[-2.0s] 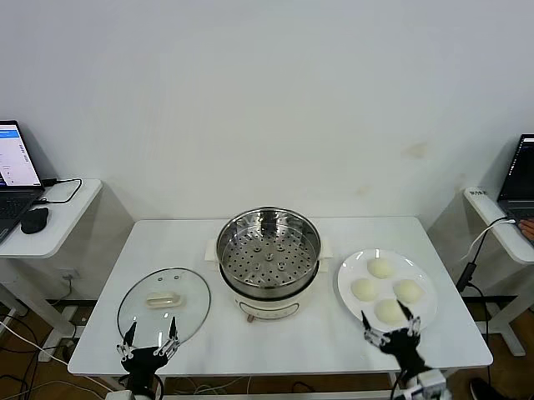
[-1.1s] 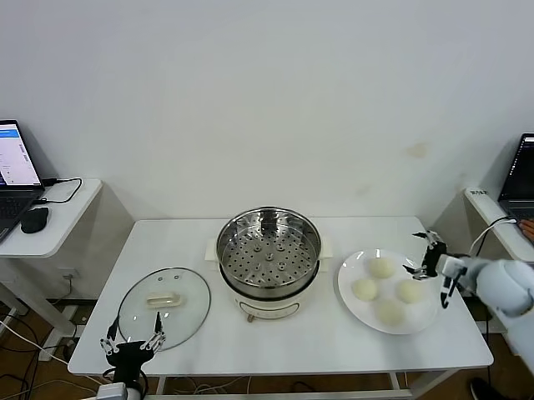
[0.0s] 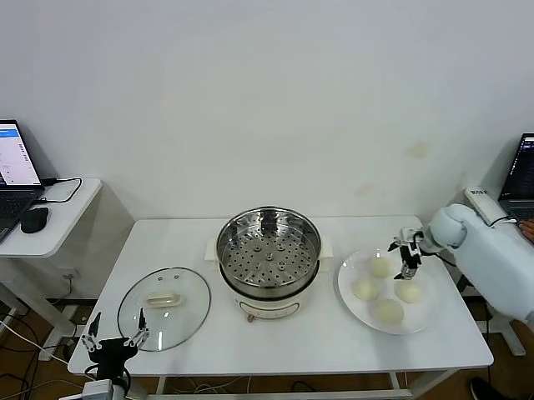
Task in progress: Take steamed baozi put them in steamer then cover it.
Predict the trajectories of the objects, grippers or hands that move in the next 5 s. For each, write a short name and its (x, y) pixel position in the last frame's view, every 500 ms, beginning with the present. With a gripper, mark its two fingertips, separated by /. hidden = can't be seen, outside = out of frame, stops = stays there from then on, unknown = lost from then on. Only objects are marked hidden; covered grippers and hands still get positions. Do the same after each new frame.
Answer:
white baozi: (380, 267) (380, 267) (380, 266) (379, 252) (377, 238) (341, 197) (290, 204) (268, 218) (266, 230) stops
robot's left gripper: (100, 310)/(143, 307) (99, 309)/(141, 306) (99, 310)/(141, 306) (100, 310)/(142, 306) (106, 304)/(148, 301) (105, 299)/(146, 296) (94, 298)/(137, 295) (86, 301)/(129, 296) (85, 299)/(128, 295) (83, 300)/(127, 295) (86, 293)/(130, 289)
robot's right gripper: (391, 252)/(395, 278) (385, 252)/(389, 277) (384, 257)/(387, 277) (386, 255)/(388, 271) (374, 220)/(377, 236) (331, 183)/(336, 201) (280, 196)/(291, 211) (262, 214)/(278, 224) (261, 226)/(277, 233) (258, 218)/(285, 230) (290, 197)/(309, 223)

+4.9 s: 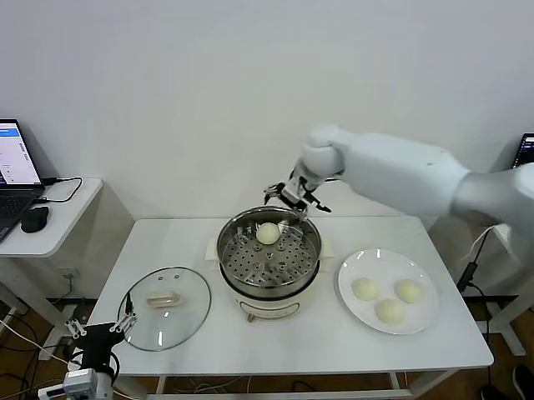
white baozi: (365, 289) (365, 289) (365, 289) (365, 289) (364, 288) (363, 286) (365, 276) (348, 228) (288, 212) (250, 232) (241, 244)
robot's left gripper: (84, 295)/(129, 290) (88, 288)/(133, 285) (87, 289)/(131, 285) (82, 293)/(127, 289) (82, 294)/(126, 290) (82, 295)/(126, 291) (81, 293)/(125, 288) (82, 287)/(126, 283) (81, 286)/(125, 281) (78, 288)/(122, 282) (77, 290)/(121, 284)
robot's right gripper: (281, 198)/(302, 222) (352, 219)/(363, 250) (377, 252)/(386, 282) (373, 268)/(382, 296) (367, 275)/(375, 301) (365, 276)/(371, 297) (368, 264)/(372, 280) (349, 209)/(353, 226) (281, 200)/(283, 218) (250, 227)/(251, 243) (243, 239)/(243, 256)

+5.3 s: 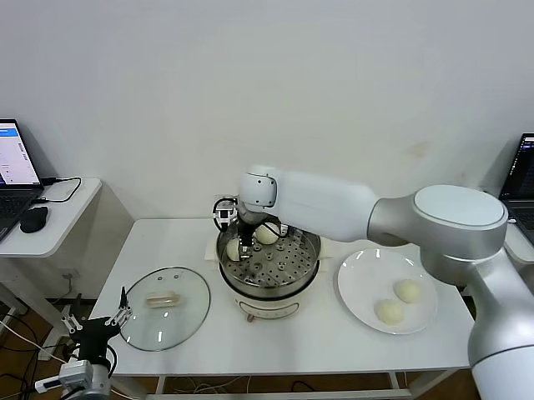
white baozi: (389, 312) (389, 312) (389, 312) (389, 312) (389, 312) (389, 311) (389, 307) (382, 276) (350, 227) (311, 245) (272, 262)
robot's right gripper: (244, 233)/(245, 259) (286, 214)/(292, 244) (364, 231)/(374, 261) (396, 264)/(407, 294) (396, 288)/(406, 318) (388, 296)/(396, 323) (390, 300)/(396, 319) (385, 263)/(390, 282) (339, 201)/(344, 221) (273, 223)/(286, 241) (258, 257)/(277, 271)

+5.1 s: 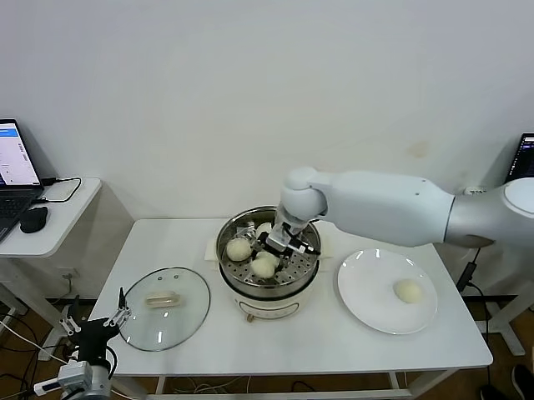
white baozi: (408, 291) (408, 291) (408, 291) (408, 291) (408, 291) (408, 291) (408, 290) (407, 285) (405, 272) (393, 256) (337, 226)
robot's right gripper: (257, 260)/(277, 273) (253, 263)/(282, 277) (280, 232)/(305, 255) (360, 226)/(372, 257) (410, 252)/(419, 282) (414, 269)/(423, 298) (410, 275)/(417, 302) (406, 277)/(412, 299) (409, 274)/(413, 292) (397, 243)/(400, 261) (338, 209)/(339, 230)

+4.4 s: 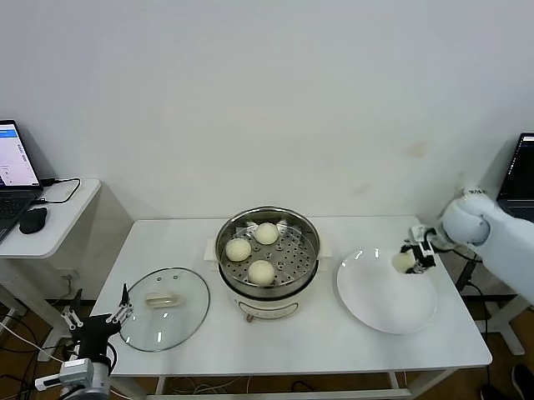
white baozi: (404, 262) (348, 232) (305, 230) (289, 245) (287, 251) stops
robot's left gripper: (79, 287)/(124, 282) (85, 284)/(129, 280) (80, 288)/(124, 282) (78, 291)/(123, 285) (79, 292)/(123, 286) (85, 290)/(129, 285) (91, 290)/(134, 286) (98, 297)/(141, 294) (96, 291)/(131, 302) (133, 290)/(146, 308) (152, 286)/(159, 304)
robot's right gripper: (404, 252)/(408, 270) (350, 211)/(352, 232) (305, 218)/(304, 237) (295, 236)/(293, 254) (292, 240)/(290, 260) (299, 228)/(296, 257) (306, 211)/(292, 239) (343, 209)/(316, 229) (421, 265)/(388, 270) (454, 307)/(418, 306) (458, 323)/(422, 319)

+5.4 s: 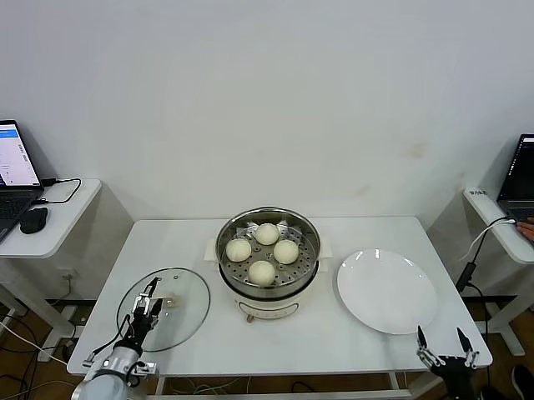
glass lid with cream handle: (164, 309) (163, 309) (160, 308) (156, 301) (174, 280) (192, 259) (215, 241) (251, 238) (264, 241) (267, 244) (268, 246)
robot's left gripper: (159, 278)/(164, 297) (160, 270)/(165, 288) (160, 276)/(162, 285) (152, 275)/(153, 277) (130, 251)/(132, 253) (154, 221)/(155, 223) (211, 207)/(212, 210) (251, 204)/(251, 206) (266, 207)/(266, 210) (268, 211)/(268, 213) (272, 213)/(272, 216)
robot's right gripper: (462, 331)/(425, 327) (460, 335)/(423, 330) (456, 330)/(420, 325) (447, 325)/(411, 323) (439, 323)/(403, 324) (432, 324)/(396, 325) (418, 318)/(383, 320) (414, 314)/(379, 317) (413, 315)/(378, 319) (410, 317)/(376, 321) (409, 317)/(375, 321)

